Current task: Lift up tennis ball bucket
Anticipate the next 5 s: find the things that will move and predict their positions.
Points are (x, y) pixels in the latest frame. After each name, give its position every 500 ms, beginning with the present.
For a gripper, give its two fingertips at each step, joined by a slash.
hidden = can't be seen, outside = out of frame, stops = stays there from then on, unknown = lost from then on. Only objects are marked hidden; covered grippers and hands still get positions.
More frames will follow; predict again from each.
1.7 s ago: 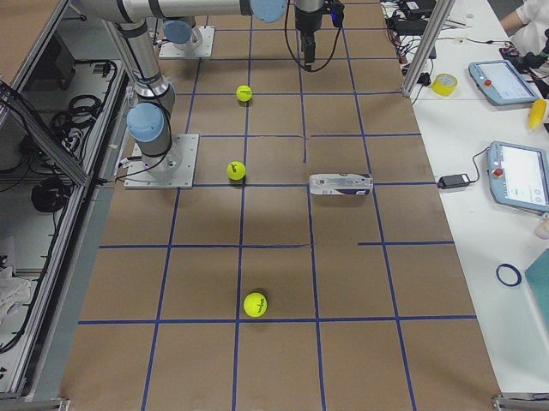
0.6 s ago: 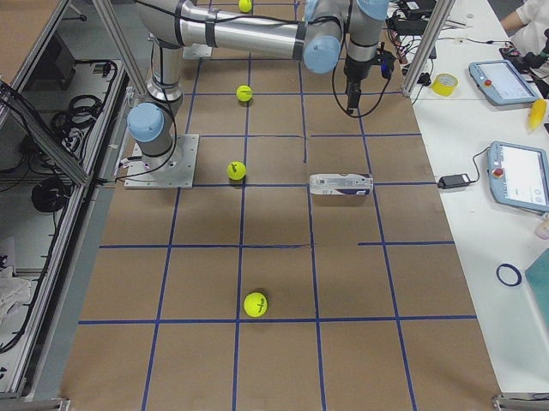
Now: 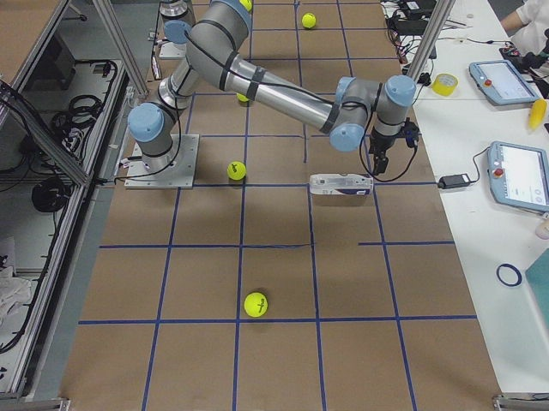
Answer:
clear tennis ball can with white label: (341, 184) (341, 184) (341, 184) (341, 184) (340, 176) (338, 155) (335, 134) (333, 116) (328, 100) (321, 87) (317, 80)
robot's right gripper: (371, 155)/(374, 175) (368, 169)/(371, 189) (364, 174)/(366, 194) (365, 175)/(366, 195) (365, 177)/(367, 196) (363, 173)/(366, 189) (359, 126)/(367, 141) (340, 92)/(355, 100) (323, 80)/(340, 82) (312, 71)/(328, 69) (306, 66)/(321, 62)

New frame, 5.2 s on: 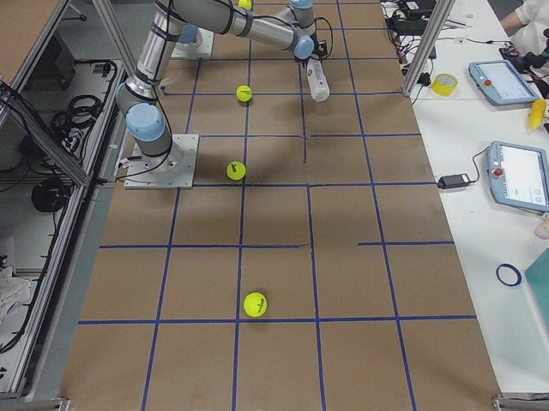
robot's left gripper: outside outside outside outside outside outside outside/(303, 3) (307, 25)/(311, 26) (309, 44)/(312, 46) (310, 57)/(313, 59) (310, 63)/(314, 66)
robot's right gripper: (305, 66)/(321, 63) (304, 64)/(319, 62) (304, 63)/(319, 61) (304, 61)/(320, 59) (304, 56)/(323, 54) (316, 48)/(336, 47) (316, 33)/(338, 36) (314, 23)/(333, 31) (301, 42)/(314, 56) (306, 42)/(310, 59) (311, 45)/(312, 63)

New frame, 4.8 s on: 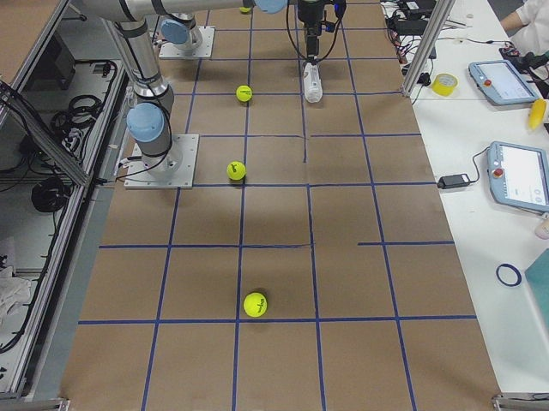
clear tennis ball can with white label: (311, 80) (314, 75) (317, 71) (317, 64) (317, 57) (317, 54) (318, 51) stops
robot's left gripper: (310, 61)/(314, 64) (311, 67)/(314, 68) (319, 60)/(319, 60) (322, 48)/(323, 48) (322, 44)/(323, 44) (324, 39)/(324, 39) stops

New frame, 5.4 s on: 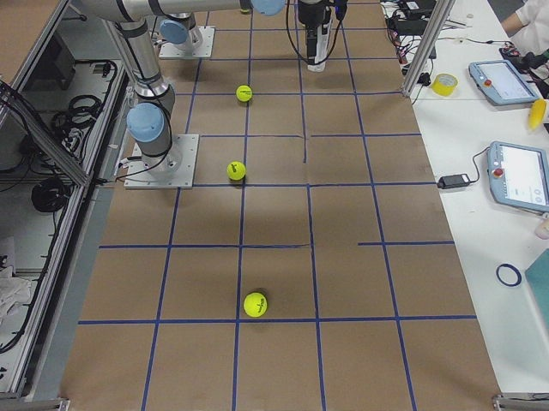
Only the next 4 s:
clear tennis ball can with white label: (319, 46) (321, 39) (326, 38) (330, 42) (330, 45) stops
robot's left gripper: (325, 34)/(325, 34) (325, 27)/(326, 27) (332, 29)/(332, 30) (334, 38)/(334, 38) (333, 43)/(333, 43) (332, 36)/(333, 43) (329, 7)/(331, 18) outside outside

